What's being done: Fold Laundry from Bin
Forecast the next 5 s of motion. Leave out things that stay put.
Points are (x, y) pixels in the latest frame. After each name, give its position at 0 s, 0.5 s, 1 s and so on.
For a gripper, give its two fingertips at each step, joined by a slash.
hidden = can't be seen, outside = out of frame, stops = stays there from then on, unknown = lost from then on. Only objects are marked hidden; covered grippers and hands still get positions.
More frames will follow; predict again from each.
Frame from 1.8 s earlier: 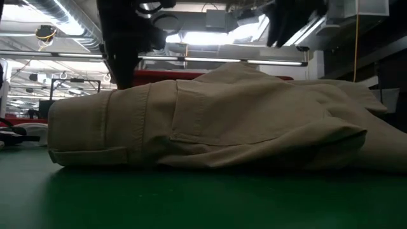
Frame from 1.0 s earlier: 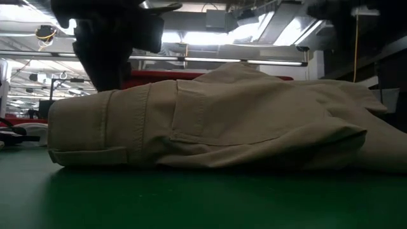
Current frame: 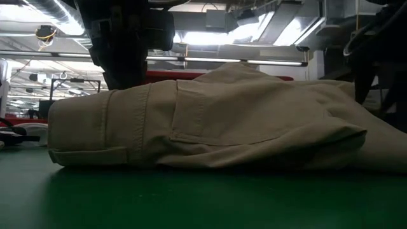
khaki shorts: (232, 123) (232, 123) (234, 124) (236, 125) (236, 125) (236, 125) (239, 126) (241, 126) (245, 127) stops
left gripper: (122, 118)/(126, 114) (122, 118)/(126, 114) (127, 113)/(131, 110) (122, 107)/(127, 105) (80, 96)/(87, 94) (49, 94)/(59, 90) (64, 126)/(72, 112) (79, 158)/(86, 134) (94, 160)/(95, 145) (96, 159)/(96, 151) (97, 159)/(97, 151)
right gripper: (359, 104)/(380, 117) (367, 109)/(371, 111) (389, 116)/(391, 117) (406, 121)/(406, 123) (406, 123)/(406, 125) (406, 124)/(406, 127) outside outside outside outside outside

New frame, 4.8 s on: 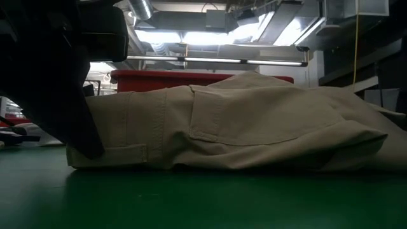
khaki shorts: (245, 127) (242, 122) (234, 110) (226, 99) (226, 103) (226, 107) (221, 138) (219, 156) (219, 159) (219, 159) (223, 160)
left gripper: (97, 159)/(97, 151) (93, 143)/(93, 136) (84, 95)/(82, 90) (75, 53)/(72, 50) outside outside outside (0, 80)/(0, 73) (0, 73)/(7, 66) (46, 75)/(43, 68) (70, 108)/(65, 98)

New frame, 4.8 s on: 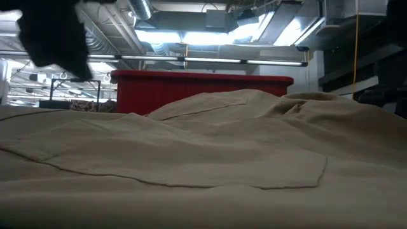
khaki shorts: (219, 159) (229, 163) stops
left gripper: (88, 80)/(73, 71) (35, 162)/(48, 153) (36, 146)/(49, 139) (94, 111)/(98, 105) (175, 96)/(172, 89) (188, 101)/(192, 92) (198, 104)/(207, 95) (203, 106)/(212, 101) (204, 111)/(213, 108) (201, 118)/(209, 114) (196, 129)/(201, 124)
right gripper: (406, 153)/(406, 156) (406, 172)/(406, 175) (406, 156)/(406, 160) (395, 118)/(401, 121) (367, 95)/(381, 98) (343, 98)/(354, 100) (329, 102)/(340, 106) (339, 108)/(347, 113) (356, 113)/(360, 115) (360, 113)/(367, 116) (348, 109)/(360, 113)

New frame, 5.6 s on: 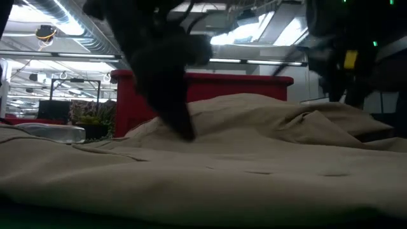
left gripper: (190, 142)/(192, 135) (182, 151)/(186, 147) (179, 155)/(184, 152) (180, 155)/(185, 152) (192, 137)/(199, 131) (139, 134)/(144, 125) (69, 135)/(72, 124) (0, 137)/(0, 124) (3, 148)/(8, 139) (5, 157)/(14, 150) (4, 149)/(12, 142)
right gripper: (333, 103)/(352, 111) (350, 108)/(358, 112) (348, 104)/(358, 112) (392, 130)/(397, 134) (404, 132)/(406, 135) outside outside outside outside outside outside

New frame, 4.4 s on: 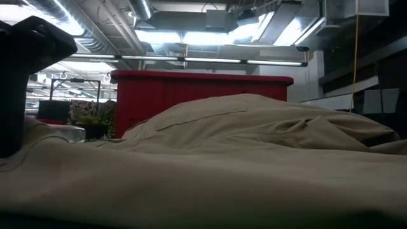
khaki shorts: (229, 162) (229, 162) (227, 155) (226, 138) (228, 103) (232, 84) (242, 99) (252, 112) (256, 119) (256, 121) (256, 124)
left gripper: (5, 157)/(14, 150) (5, 158)/(14, 151) (2, 116)/(6, 111) (0, 86)/(0, 83) outside outside outside (139, 83)/(136, 81) (148, 97)/(144, 94) (147, 100)/(143, 94) (143, 99)/(141, 93)
right gripper: outside outside outside outside outside outside outside (317, 68)/(320, 69) (318, 81)/(322, 83) (313, 81)/(317, 83) (314, 75)/(321, 82)

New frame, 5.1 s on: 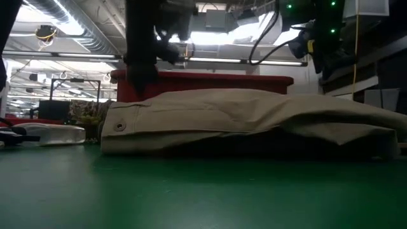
left gripper: (140, 97)/(137, 90) (167, 85)/(163, 79) (195, 104)/(199, 101) (193, 109)/(198, 107) (201, 92)/(204, 88) (215, 76)/(218, 73) (217, 74)/(220, 71) stops
right gripper: (317, 74)/(325, 81) (317, 88)/(325, 92) (293, 74)/(300, 80) (317, 118)/(331, 121) (311, 92)/(324, 97) (356, 69)/(371, 74) (406, 83)/(406, 86) (406, 104)/(406, 108) (406, 126)/(406, 129) (398, 128)/(406, 136) (386, 125)/(404, 140)

